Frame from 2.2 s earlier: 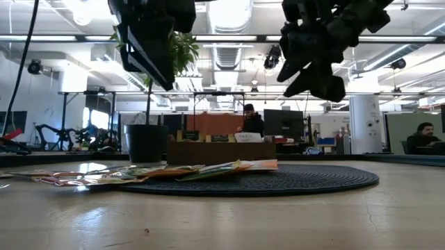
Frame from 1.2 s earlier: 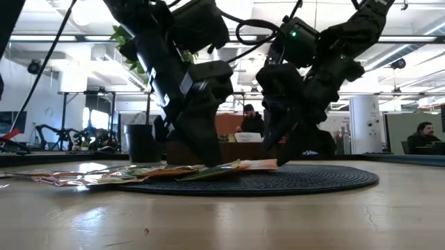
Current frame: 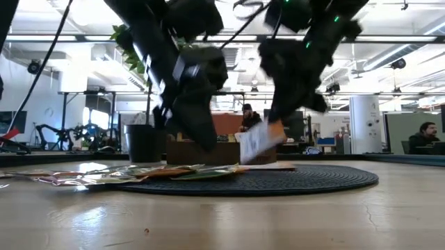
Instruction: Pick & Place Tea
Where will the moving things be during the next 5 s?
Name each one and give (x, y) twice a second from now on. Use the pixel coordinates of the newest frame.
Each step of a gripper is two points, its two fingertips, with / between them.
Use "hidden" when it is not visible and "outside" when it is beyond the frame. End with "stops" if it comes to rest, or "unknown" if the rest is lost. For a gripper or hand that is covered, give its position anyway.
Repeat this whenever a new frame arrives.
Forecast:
white and orange tea packet: (262, 141) (262, 63) (259, 32) (255, 32) (251, 41) (247, 50) (243, 79) (241, 122) (239, 165) stops
green tea packet: (205, 173) (205, 173) (205, 173) (205, 173) (205, 173) (205, 173) (203, 173) (199, 174) (195, 174) stops
robot's left gripper: (211, 148)/(215, 144) (232, 42)/(235, 35) (235, 32)/(238, 17) (234, 36)/(238, 21) (240, 28)/(241, 23) (237, 37)/(237, 37) (232, 46)/(232, 46) (221, 126)/(221, 125) (223, 125)/(223, 125) outside outside
robot's right gripper: (272, 122)/(272, 122) (278, 36)/(278, 36) (275, 25)/(275, 25) (272, 17)/(272, 17) (266, 11)/(266, 11) (277, 35)/(279, 43) (275, 36)/(276, 55) (294, 98)/(300, 116) (276, 128)/(289, 148) (279, 68)/(271, 84) (244, 42)/(240, 49)

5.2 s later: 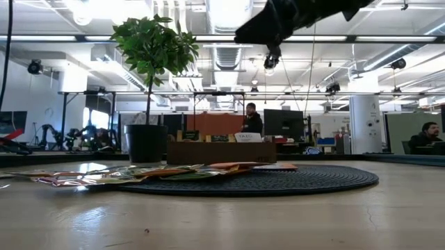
robot's right gripper: (235, 35)/(234, 41) (232, 30)/(232, 33) (243, 51)/(243, 53) (243, 50)/(243, 53) (243, 50)/(243, 54) (243, 50)/(244, 54) (245, 54)/(246, 57) (245, 64)/(246, 67) (245, 64)/(246, 67) (242, 50)/(243, 54) outside

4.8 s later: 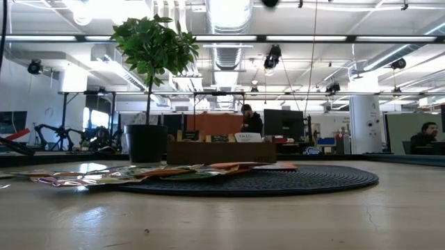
white and orange tea packet: (239, 165) (239, 165) (239, 165) (239, 165) (239, 165) (239, 165) (239, 165) (239, 165) (263, 155) (273, 150) (270, 124)
white and orange tea packet: (226, 169) (226, 169) (226, 169) (226, 169) (226, 169) (226, 169) (226, 169) (226, 169) (243, 168) (240, 169) (238, 169)
robot's left gripper: outside outside outside outside outside (183, 17)/(185, 12) (191, 113)/(194, 106) (213, 160)/(217, 154) (233, 171)/(238, 165) (232, 173)/(236, 168) (241, 143)/(245, 136)
robot's right gripper: outside outside outside outside outside (300, 70)/(302, 77) (268, 124)/(282, 146) (269, 153)/(286, 172) (259, 146)/(273, 163) (277, 155)/(280, 158) (277, 104)/(277, 105)

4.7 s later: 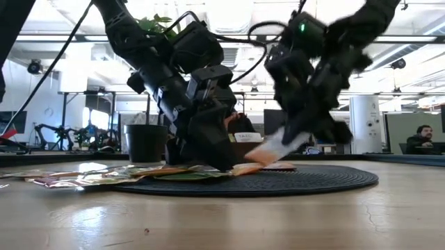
white and orange tea packet: (277, 147) (265, 108) (257, 126) (246, 140) (239, 144) stops
white and orange tea packet: (236, 169) (238, 169) (238, 169) (238, 169) (238, 169) (238, 169) (238, 169) (238, 169) (238, 169) (233, 163) (233, 159)
orange foil tea packet: (161, 172) (157, 172) (157, 172) (157, 172) (157, 172) (157, 172) (157, 172) (157, 172) (157, 172) (152, 171) (152, 171)
pink foil tea packet: (83, 181) (78, 181) (78, 181) (78, 181) (78, 181) (78, 181) (78, 181) (78, 181) (78, 181) (71, 181) (71, 181)
dark woven placemat: (239, 180) (236, 180) (236, 180) (236, 180) (236, 180) (236, 180) (236, 180) (236, 180) (236, 180) (230, 180) (230, 180)
wooden tea box: (222, 151) (222, 151) (222, 151) (215, 151) (208, 151) stops
robot's left gripper: (226, 176)/(230, 171) (247, 89)/(251, 82) (214, 16)/(217, 8) (211, 7)/outside (211, 8)/outside (201, 35)/(204, 27) (225, 109)/(229, 103) (216, 140)/(221, 136) (210, 145)/(215, 142) (208, 162)/(213, 158) (214, 156)/(220, 150)
robot's right gripper: (285, 144)/(285, 144) (268, 107)/(268, 107) (260, 126)/(260, 126) (249, 140)/(249, 140) (243, 135)/(243, 135) (237, 104)/(237, 107) (287, 102)/(286, 112) (285, 119)/(283, 132) (268, 147)/(267, 156) (264, 171)/(264, 176) (265, 172)/(265, 177)

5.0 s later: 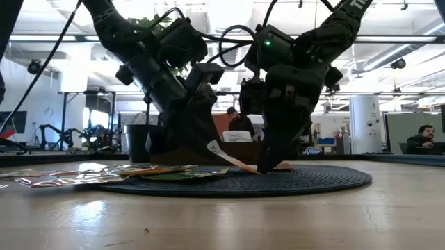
white and orange tea packet: (233, 159) (229, 157) (225, 151) (222, 146) (233, 150) (240, 143) (239, 144) (239, 145) (242, 135) (245, 125) (244, 128)
green tea packet: (184, 174) (181, 174) (176, 173) (172, 173) stops
orange foil tea packet: (152, 171) (149, 171) (144, 170) (140, 170) stops
pink foil tea packet: (71, 181) (69, 180) (65, 178) stops
dark woven placemat: (230, 180) (227, 180) (221, 179) (216, 178) stops
robot's left gripper: (214, 156)/(220, 150) (211, 160)/(216, 155) (208, 159)/(213, 153) (224, 150)/(229, 144) (227, 148)/(227, 148) (234, 141)/(234, 141) (238, 138)/(238, 138) (234, 142)/(234, 142) (233, 117)/(234, 116) (207, 62)/(210, 58) (202, 66)/(205, 61)
robot's right gripper: (265, 172)/(265, 177) (265, 173)/(265, 177) (262, 173)/(262, 177) (252, 166)/(252, 171) (248, 123)/(248, 128) (253, 120)/(249, 126) (245, 128)/(241, 135) (245, 135)/(243, 138) (251, 121)/(251, 121) (251, 117)/(251, 117) (239, 112)/(239, 112)

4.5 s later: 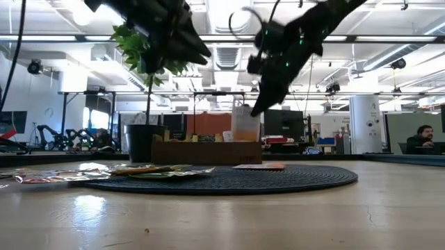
white and orange tea packet: (245, 125) (244, 128) (243, 132) (242, 135) (237, 139) (232, 142) stops
robot's left gripper: (207, 62)/(210, 58) (202, 66)/(205, 61) (199, 70)/(202, 66) stops
robot's right gripper: (251, 117)/(251, 117) (239, 112)/(239, 112) (246, 134)/(246, 134) (249, 138)/(249, 138) (237, 131)/(237, 131) (240, 121)/(239, 123) (239, 100)/(240, 102) (242, 88)/(243, 91) (261, 95)/(261, 99) (289, 87)/(289, 93) (310, 96)/(311, 104)

